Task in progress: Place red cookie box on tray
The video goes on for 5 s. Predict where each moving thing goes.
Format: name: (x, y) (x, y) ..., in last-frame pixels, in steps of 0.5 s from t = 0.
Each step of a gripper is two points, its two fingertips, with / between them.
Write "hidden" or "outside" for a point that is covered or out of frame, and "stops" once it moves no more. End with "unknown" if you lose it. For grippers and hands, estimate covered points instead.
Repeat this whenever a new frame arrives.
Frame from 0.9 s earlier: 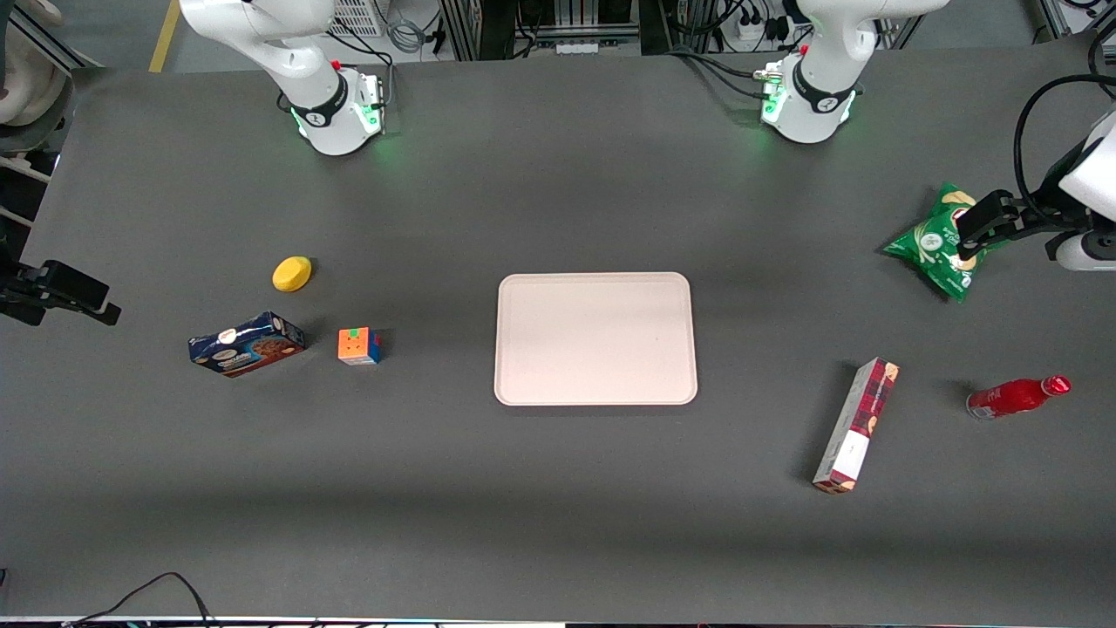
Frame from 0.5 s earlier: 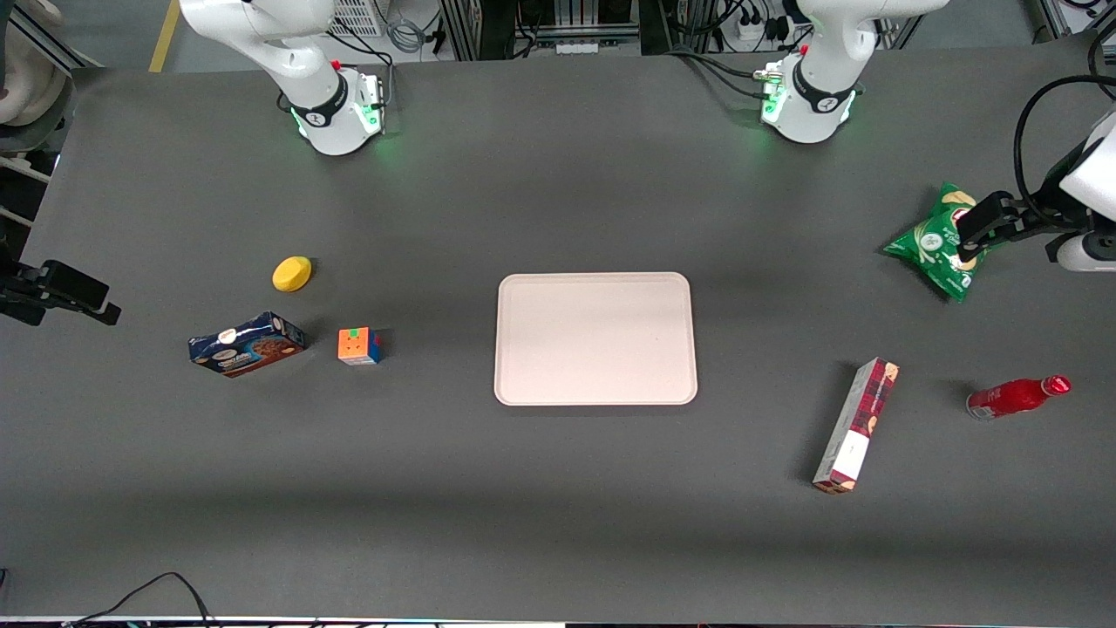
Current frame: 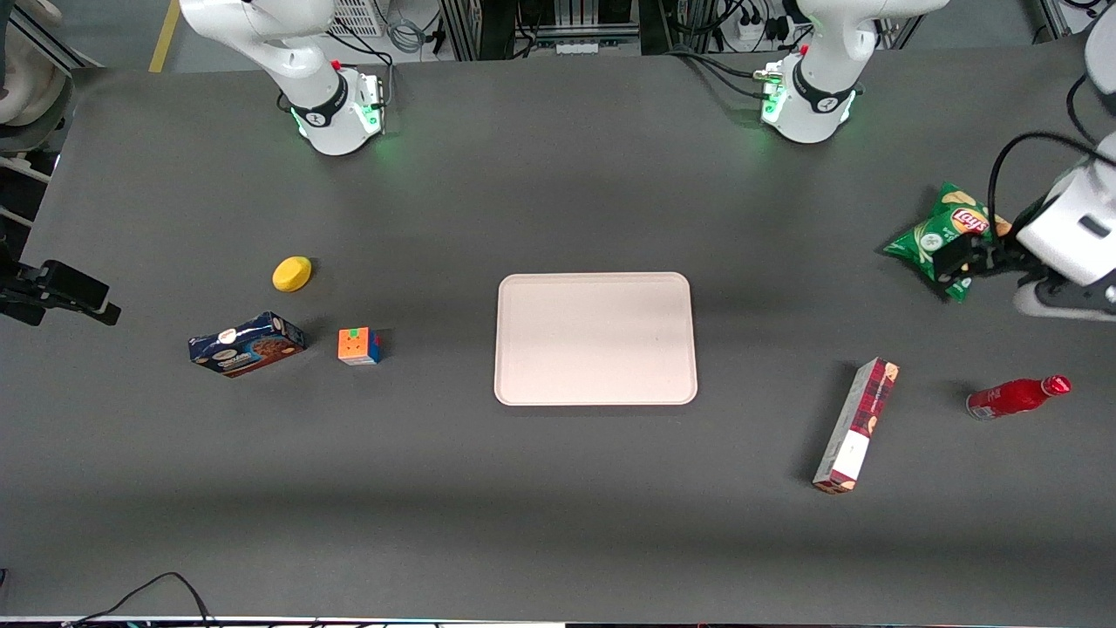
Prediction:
red cookie box: (856, 426) (856, 426) (856, 426) (856, 426) (856, 425) (854, 424) (864, 411) (855, 377) (783, 331) (713, 317) (686, 326)
gripper: (940, 284)/(1018, 288) (905, 361)/(974, 383) (873, 395)/(929, 425) (843, 409)/(892, 439) (840, 413)/(886, 442) (846, 423)/(859, 431) (855, 419)/(864, 423) (857, 379)/(867, 382) (768, 329)/(779, 330) (696, 322)/(706, 321) (669, 331)/(677, 330)

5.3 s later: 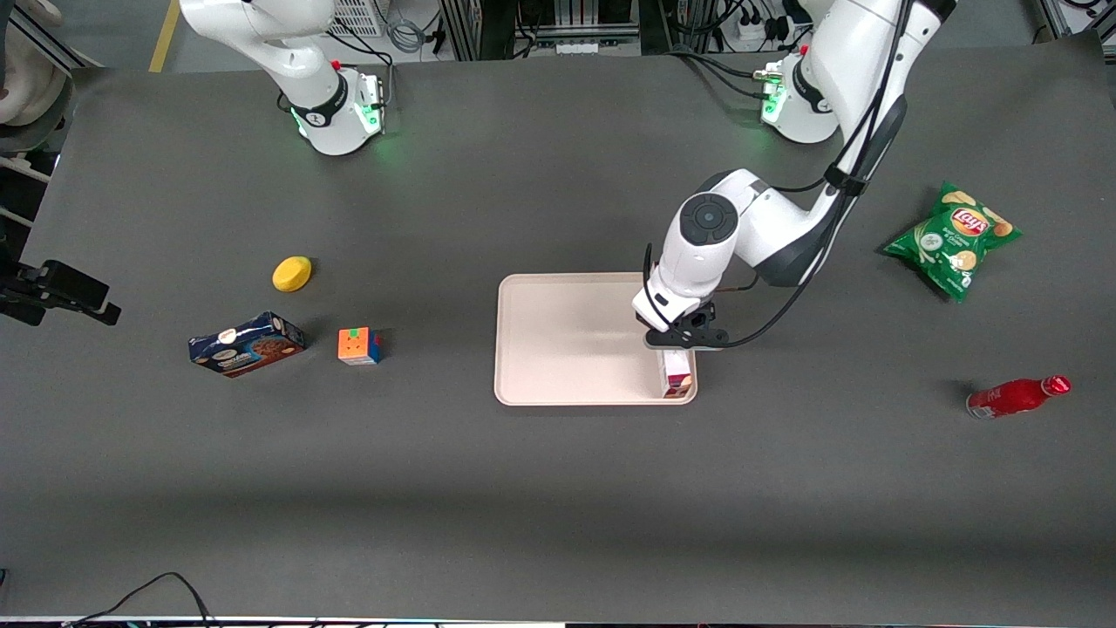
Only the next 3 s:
gripper: (663, 331)/(672, 331) (664, 330)/(672, 330) (663, 334)/(672, 334) (648, 339)/(692, 340) (718, 347)/(776, 347) (879, 311)/(950, 310) (954, 240)/(1031, 237)

